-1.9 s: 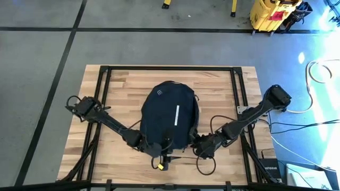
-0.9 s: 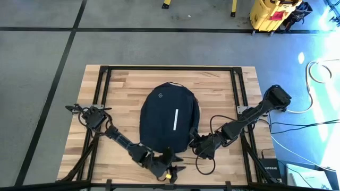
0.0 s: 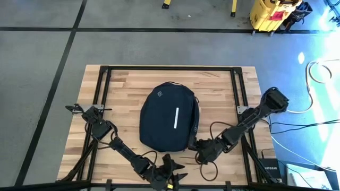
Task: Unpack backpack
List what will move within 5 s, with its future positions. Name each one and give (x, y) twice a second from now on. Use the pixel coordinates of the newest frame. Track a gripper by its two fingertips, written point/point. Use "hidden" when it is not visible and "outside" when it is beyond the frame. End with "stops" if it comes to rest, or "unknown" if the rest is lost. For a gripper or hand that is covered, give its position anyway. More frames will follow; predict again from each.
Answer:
robot's left gripper: (185, 166)/(187, 173) (185, 158)/(188, 164) (183, 156)/(186, 161) (176, 155)/(180, 159) (179, 154)/(182, 157) (176, 158)/(179, 162) (179, 153)/(183, 157) (174, 156)/(177, 161) (175, 156)/(179, 160) (175, 153)/(179, 157) (177, 149)/(181, 154)
robot's right gripper: (188, 148)/(184, 146) (186, 145)/(184, 144) (183, 144)/(183, 144) (181, 147)/(181, 147) (178, 148)/(178, 148) stops

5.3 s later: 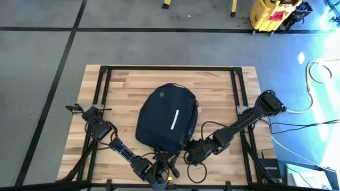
navy blue backpack: (167, 118) (167, 118) (168, 119) (171, 119) (174, 120) (175, 120) (175, 120) (175, 121) (175, 123) (174, 126) (174, 127)
robot's left gripper: (179, 151)/(180, 152) (176, 155)/(176, 155) (169, 152)/(169, 152) (161, 146)/(161, 146) (157, 144)/(157, 144) (157, 144)/(157, 144) (160, 148)/(160, 148) (162, 153)/(162, 153) (158, 159)/(158, 159) (160, 166)/(160, 166) (159, 164)/(159, 164)
robot's right gripper: (179, 149)/(179, 149) (179, 149)/(179, 149) (181, 149)/(181, 149) (186, 153)/(186, 153) (192, 153)/(192, 153) (197, 148)/(197, 148) (195, 152)/(193, 147) (180, 164)/(175, 153) (169, 164)/(167, 155) (164, 160)/(161, 152) (165, 159)/(164, 154)

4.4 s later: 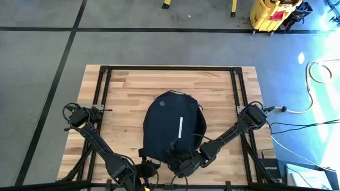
robot's left gripper: (160, 165)/(160, 165) (160, 164)/(160, 164) (160, 164)/(160, 164) (157, 161)/(157, 161) (151, 152)/(151, 152) (149, 136)/(149, 136) (151, 136)/(151, 136) (150, 139)/(150, 139) (148, 144)/(148, 144) stops
robot's right gripper: (163, 160)/(161, 152) (165, 160)/(164, 153) (166, 158)/(166, 156) (172, 156)/(172, 156) (178, 157)/(178, 157) (178, 156)/(178, 156) (176, 158)/(176, 155) (165, 155)/(168, 142) (150, 154)/(152, 144) (148, 160)/(151, 150) (148, 156)/(152, 147)

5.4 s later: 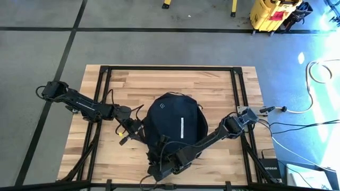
robot's left gripper: (146, 144)/(146, 144) (146, 144)/(146, 144) (146, 144)/(146, 144) (147, 139)/(147, 139) (150, 131)/(150, 131) (153, 116)/(153, 116) (152, 102)/(152, 102) (151, 105)/(151, 106) (148, 117)/(146, 120) (147, 131)/(143, 136) (155, 142)/(152, 148)
robot's right gripper: (147, 153)/(151, 144) (147, 151)/(151, 142) (149, 149)/(149, 148) (151, 152)/(151, 152) (157, 160)/(157, 160) (159, 162)/(159, 162) (159, 161)/(159, 161) (157, 164)/(158, 163) (154, 165)/(158, 156) (158, 161)/(162, 152) (172, 150)/(176, 142)

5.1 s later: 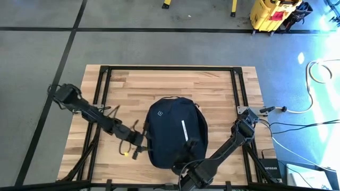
navy blue backpack: (176, 133) (176, 133) (176, 133) (176, 133) (176, 133) (176, 133) (176, 133) (176, 133) (177, 131) (178, 127) (178, 121)
robot's left gripper: (158, 143)/(155, 150) (168, 153)/(166, 160) (167, 163)/(166, 171) (170, 158)/(170, 165) (170, 157)/(170, 164) (170, 161)/(170, 161) (168, 150)/(168, 150) (169, 125)/(169, 125) (179, 103)/(179, 103) (180, 87)/(180, 87) (179, 76)/(179, 76)
robot's right gripper: (175, 149)/(178, 140) (178, 145)/(181, 136) (181, 151)/(184, 142) (183, 152)/(184, 144) (183, 153)/(184, 144) (182, 152)/(184, 143) (182, 151)/(184, 142) (187, 162)/(189, 153) (189, 163)/(191, 154) stops

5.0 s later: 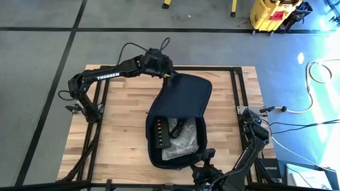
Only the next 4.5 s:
navy blue backpack: (178, 121) (177, 120) (175, 119) (174, 122) (174, 125) stops
robot's left gripper: (179, 76)/(179, 76) (170, 72)/(170, 72) (161, 71)/(161, 71) (156, 77)/(156, 77) (154, 86)/(154, 86) (153, 89)/(154, 91) (149, 78)/(151, 83) (151, 77)/(153, 81) (155, 74)/(154, 79) (155, 73)/(155, 82)
robot's right gripper: (189, 163)/(192, 153) (189, 161)/(192, 152) (187, 158)/(190, 149) (187, 155)/(189, 146) (185, 151)/(188, 142) (183, 146)/(186, 137) (182, 145)/(185, 136) (182, 143)/(185, 135) (183, 139)/(186, 133) (183, 133)/(186, 128)

